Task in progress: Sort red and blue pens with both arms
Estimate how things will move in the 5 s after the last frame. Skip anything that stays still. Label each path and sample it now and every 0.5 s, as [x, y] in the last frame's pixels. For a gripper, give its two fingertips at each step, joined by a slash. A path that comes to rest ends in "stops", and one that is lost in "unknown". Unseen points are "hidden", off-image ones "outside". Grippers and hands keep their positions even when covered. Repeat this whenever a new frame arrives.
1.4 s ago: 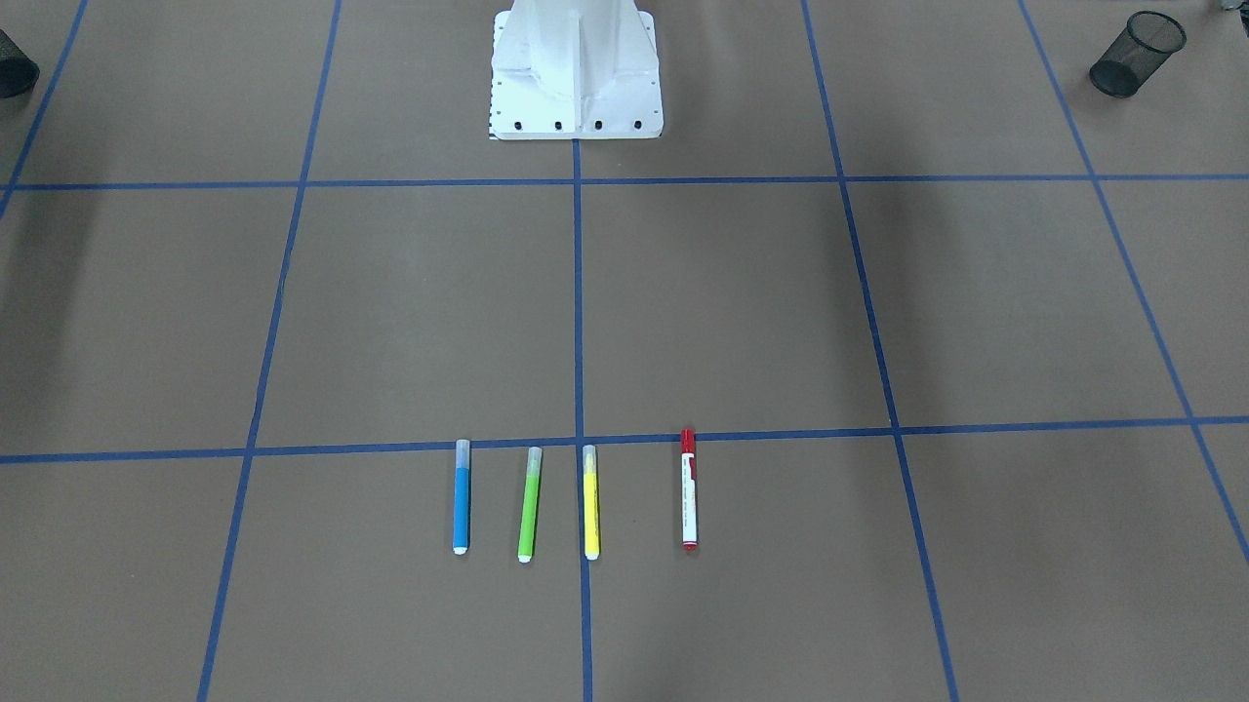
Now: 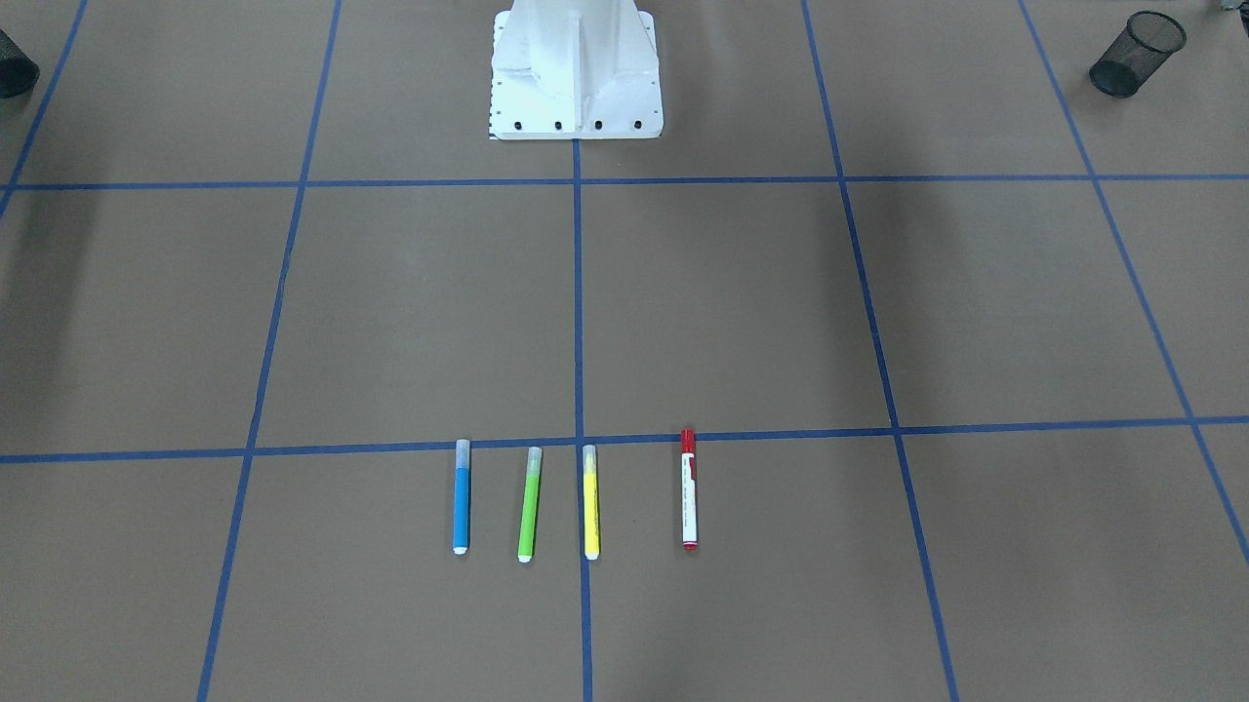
robot's left gripper: outside outside outside outside [1208, 341]/[1128, 338] [996, 381]/[915, 377] [829, 415]/[751, 412] [723, 442]/[651, 442] [712, 447]/[645, 447] [703, 445]/[646, 444] [695, 445]/[654, 444]
robot's right gripper: outside outside outside outside outside outside outside [14, 374]/outside [48, 384]/outside stops

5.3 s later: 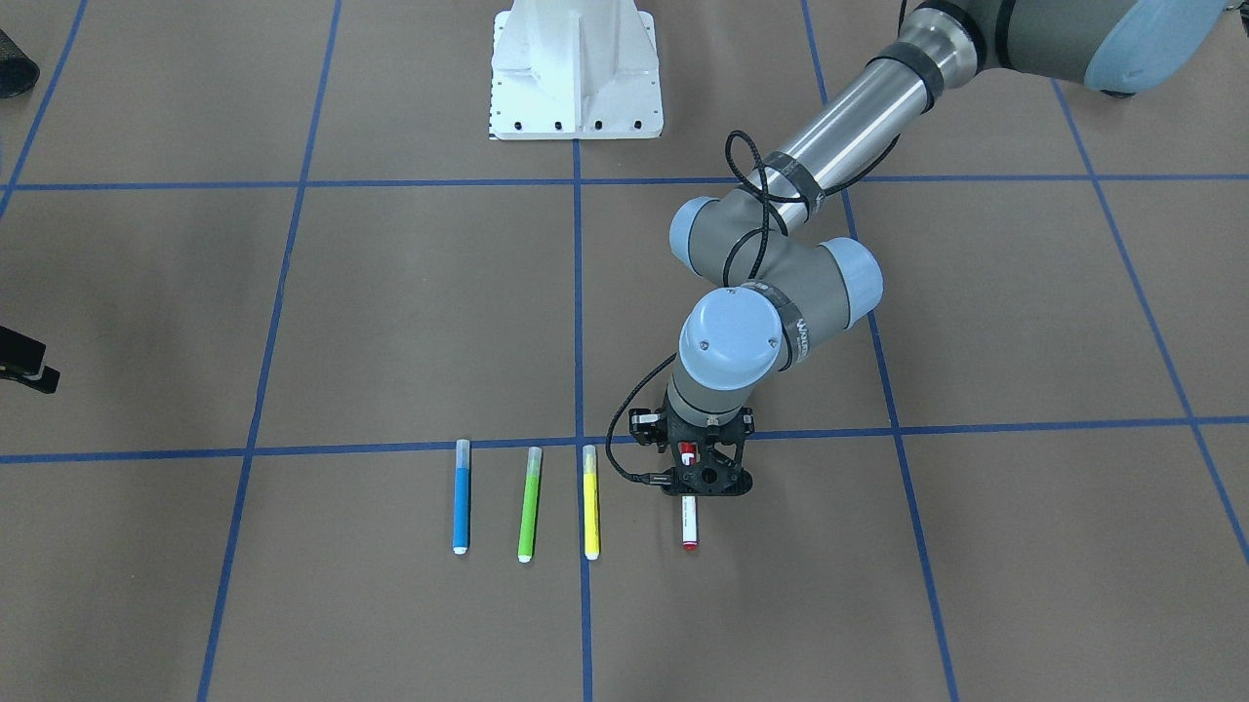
red and white marker: [689, 487] [692, 496] [695, 505] [735, 502] [811, 490] [887, 477] [929, 470] stops
robot's left gripper: [695, 445]/[656, 445] [683, 446]/[670, 446] [675, 446]/[663, 445] [732, 470]/[719, 470] [851, 453]/[839, 455] [898, 412]/[885, 414] stops
robot's right gripper: [51, 385]/outside [50, 386]/outside [50, 388]/outside [150, 409]/[59, 415] [283, 442]/[198, 443] [407, 468]/[329, 468] [464, 468]/[392, 469] [483, 463]/[419, 466] [485, 464]/[428, 469] stops

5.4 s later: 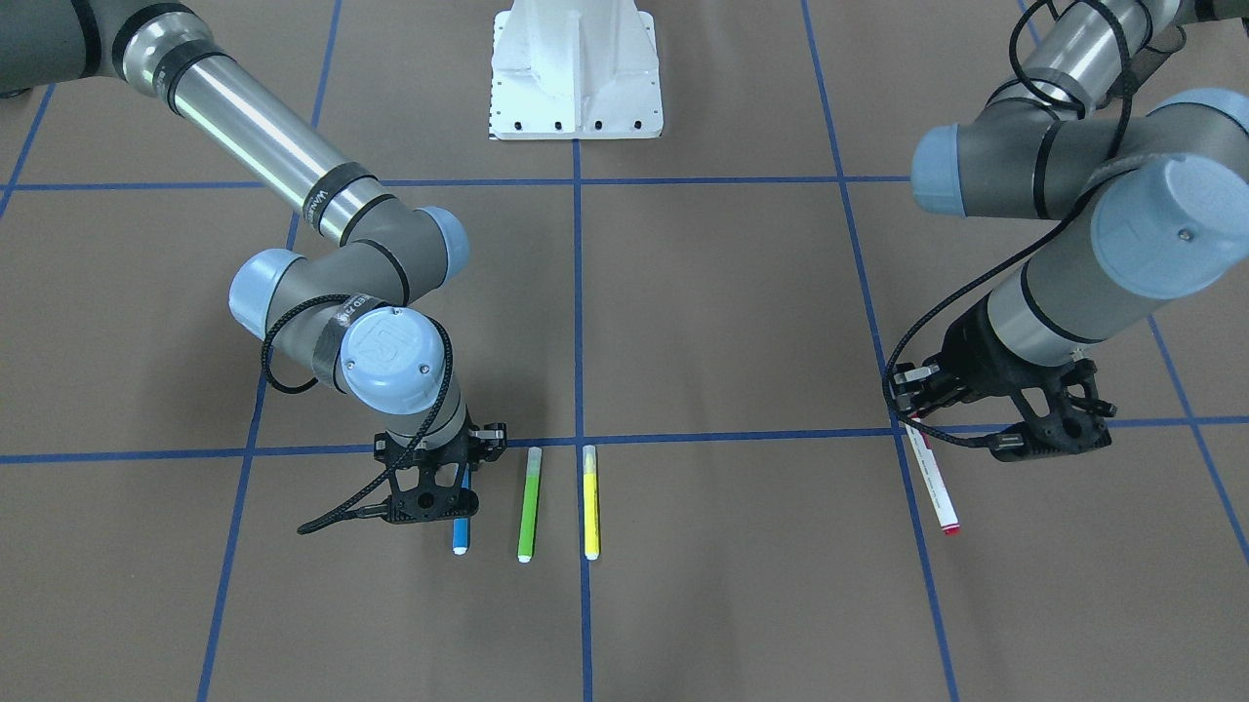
red and white marker: [929, 472] [929, 472] [929, 471] [929, 470] [976, 474] [1045, 480] [1134, 457] [1190, 431] hidden hidden hidden
blue pen: [461, 495] [461, 495] [462, 495] [465, 495] [396, 517] [291, 548] [178, 560] hidden hidden hidden hidden
robot's left gripper: [905, 410]/[892, 411] [904, 410]/[891, 411] [904, 409]/[891, 411] [904, 408]/[891, 410] [923, 412]/[910, 413] [1015, 419]/[1001, 420] [1115, 411]/[1099, 410] [1194, 355]/[1177, 353] outside outside outside
robot's right gripper: [473, 466]/[434, 470] [472, 465]/[437, 469] [470, 466]/[446, 468] [469, 465]/[456, 466] [442, 477]/[428, 479] [298, 510]/[283, 513] [81, 507]/[62, 512] outside outside outside outside

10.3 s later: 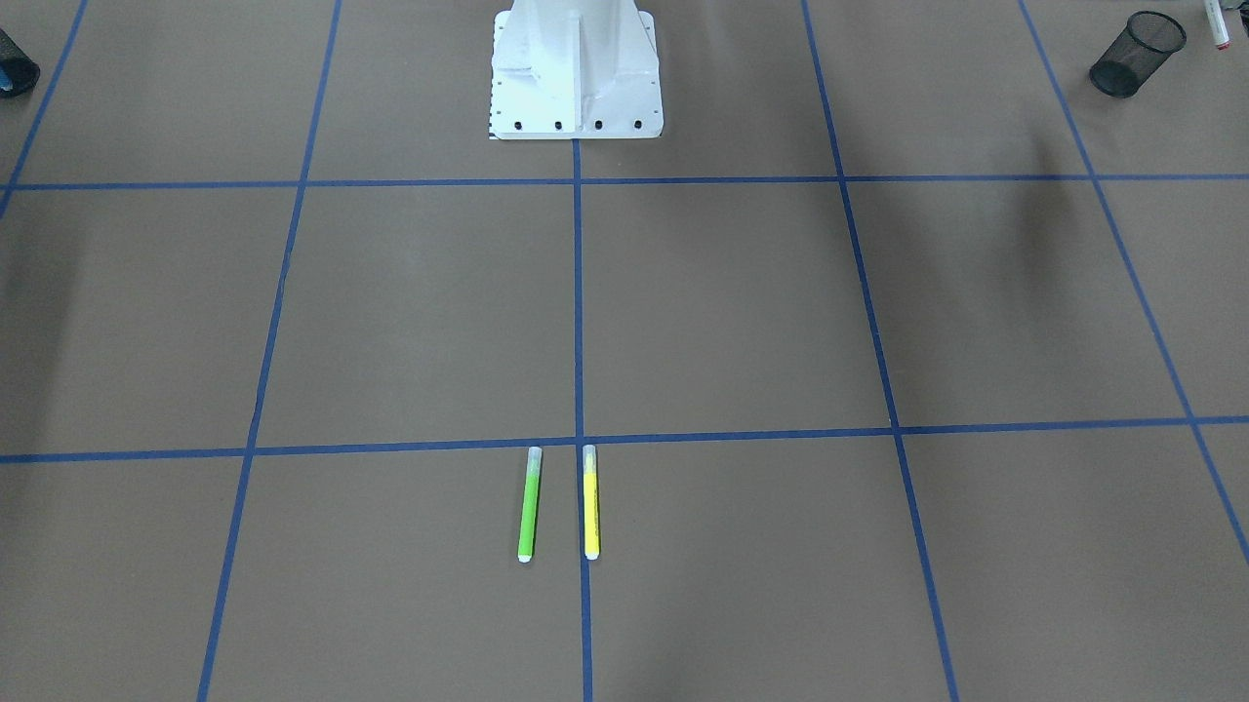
red and white marker: [1214, 8] [1189, 4] [1168, 8] [1155, 24] [1143, 39] stops

